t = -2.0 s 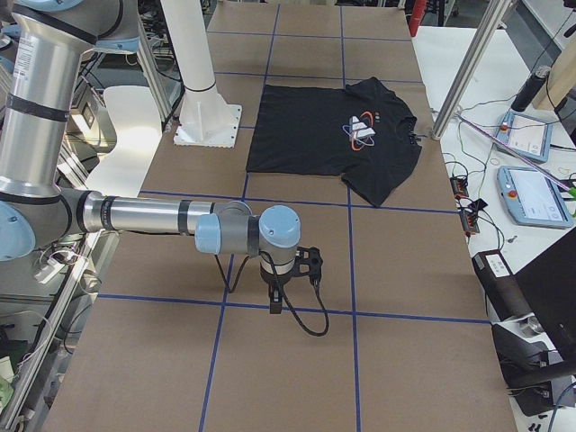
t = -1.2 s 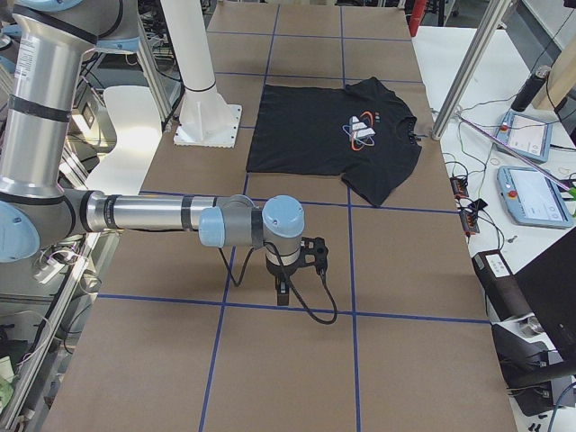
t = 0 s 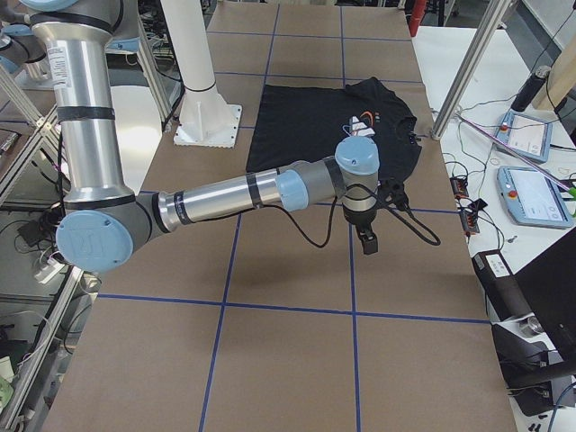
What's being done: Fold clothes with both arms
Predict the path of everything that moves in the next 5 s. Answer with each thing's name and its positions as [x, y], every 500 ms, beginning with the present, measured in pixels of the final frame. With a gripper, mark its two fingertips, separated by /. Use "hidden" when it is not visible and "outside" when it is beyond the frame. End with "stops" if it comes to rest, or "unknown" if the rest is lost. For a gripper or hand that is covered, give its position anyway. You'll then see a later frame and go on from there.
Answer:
robot's left gripper: outside [371, 10]/[359, 18] [368, 16]/[357, 23] stops
robot's right gripper: [355, 223]/[367, 250] [370, 195]/[377, 219] [381, 185]/[384, 206] [380, 187]/[382, 206] [378, 192]/[380, 209] [379, 197]/[380, 207] [379, 197]/[380, 205] [382, 189]/[382, 189] [385, 156]/[385, 156] [379, 142]/[379, 142] [374, 141]/[373, 146]

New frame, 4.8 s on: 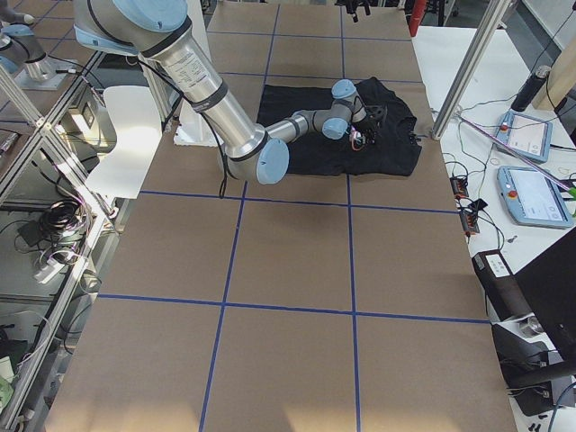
robot's left gripper: [367, 17]/[356, 24] [369, 23]/[359, 30] [371, 42]/[366, 49] [372, 63]/[371, 71] [374, 72]/[374, 79] [373, 78]/[373, 84] [373, 81]/[373, 83] [374, 80]/[374, 80] [378, 75]/[378, 75] [370, 84]/[370, 84] [367, 101]/[367, 101]
robot's right gripper: [375, 144]/[374, 144] [377, 132]/[375, 145] [378, 140]/[378, 158] [377, 157]/[378, 176] stops

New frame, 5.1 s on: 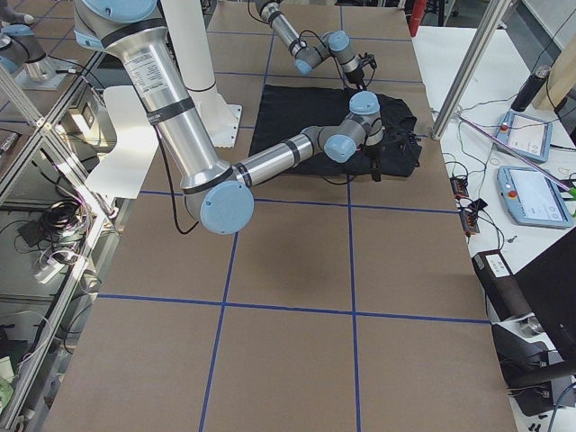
robot's left gripper: [368, 102]/[368, 102] [369, 102]/[370, 103] [365, 81]/[363, 90] [342, 68]/[337, 75] [306, 69]/[302, 74] [279, 76]/[276, 80] [267, 82]/[266, 86] [266, 86]/[266, 89] stops
robot's right gripper: [376, 160]/[378, 180] [376, 160]/[377, 180] [369, 152]/[369, 172] [327, 144]/[325, 163] [280, 144]/[276, 163] [260, 143]/[255, 162] [259, 142]/[254, 161] [259, 142]/[254, 161] [259, 142]/[254, 161] [259, 143]/[254, 162] [258, 151]/[253, 169]

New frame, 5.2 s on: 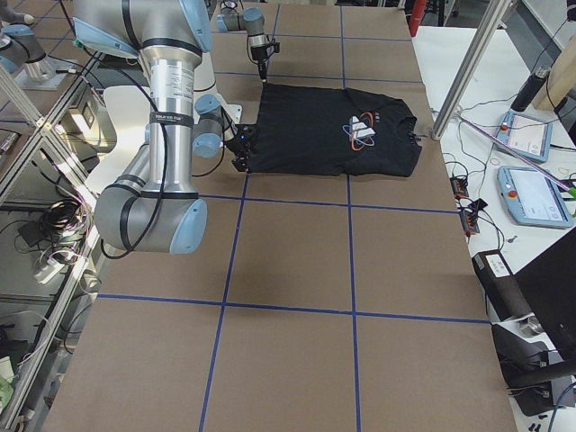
black printed T-shirt: [334, 132] [333, 132] [333, 131] [333, 131] [333, 131] [330, 130] [315, 126] [290, 120] [301, 122] [311, 125] [319, 126]
robot's left gripper: [266, 89]/[266, 89] [265, 88]/[265, 88] [265, 88]/[265, 88] [265, 88]/[265, 88] [265, 88]/[265, 88] [264, 86]/[264, 86] [252, 70]/[252, 70] [235, 50]/[235, 50] [253, 54]/[253, 54] [288, 66]/[288, 66] [310, 60]/[310, 60]
robot's right gripper: [256, 154]/[251, 172] [249, 161]/[244, 176] [247, 166]/[244, 176] [247, 169]/[245, 172] [247, 169]/[246, 171] [248, 165]/[248, 166] [236, 144]/[236, 144] [211, 120]/[211, 120] [235, 121]/[235, 121] [280, 128]/[280, 128] [306, 126]/[306, 127]

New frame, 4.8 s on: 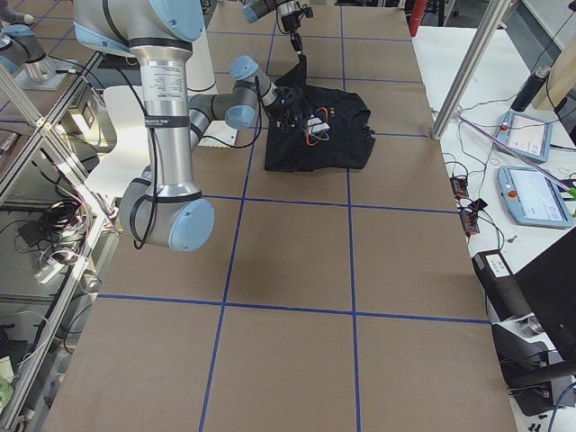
black printed T-shirt: [318, 126] [322, 127] [326, 127] [329, 128] stops
robot's left gripper: [302, 62]/[302, 62] [321, 60]/[321, 60] [344, 66]/[344, 66] [354, 75]/[354, 75] [358, 80]/[358, 80] [361, 77]/[359, 82] [354, 66]/[347, 75] [335, 63]/[328, 69] [314, 75]/[308, 79] [307, 83]/[300, 87] [306, 84]/[300, 88]
robot's right gripper: [297, 127]/[297, 128] [320, 126]/[320, 126] [341, 130]/[341, 130] [356, 141]/[356, 141] [361, 154]/[361, 154] [364, 150]/[361, 158] [362, 135]/[357, 153] [354, 130]/[350, 149] stops

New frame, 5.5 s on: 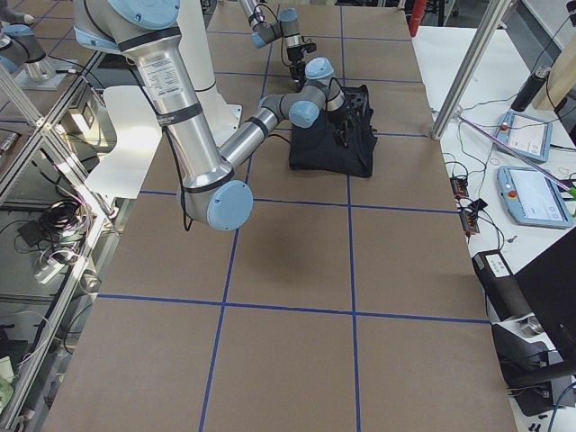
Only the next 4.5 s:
black printed T-shirt: [332, 129] [333, 128] [334, 127] [337, 126] [356, 120] [363, 118] stops
robot's left gripper: [303, 86]/[299, 89] [302, 88]/[298, 90] [301, 88]/[301, 89] [325, 80]/[325, 81] [371, 79]/[370, 79] [387, 77]/[386, 78] [381, 63]/[375, 71] [375, 58]/[367, 66] stops
robot's right gripper: [351, 129]/[347, 147] [351, 129]/[347, 148] [350, 129]/[346, 148] [350, 129]/[346, 148] [348, 129]/[344, 147] [346, 128]/[343, 147] [353, 126]/[350, 144] [372, 124]/[368, 142] [371, 131]/[368, 148] [366, 137]/[363, 153]

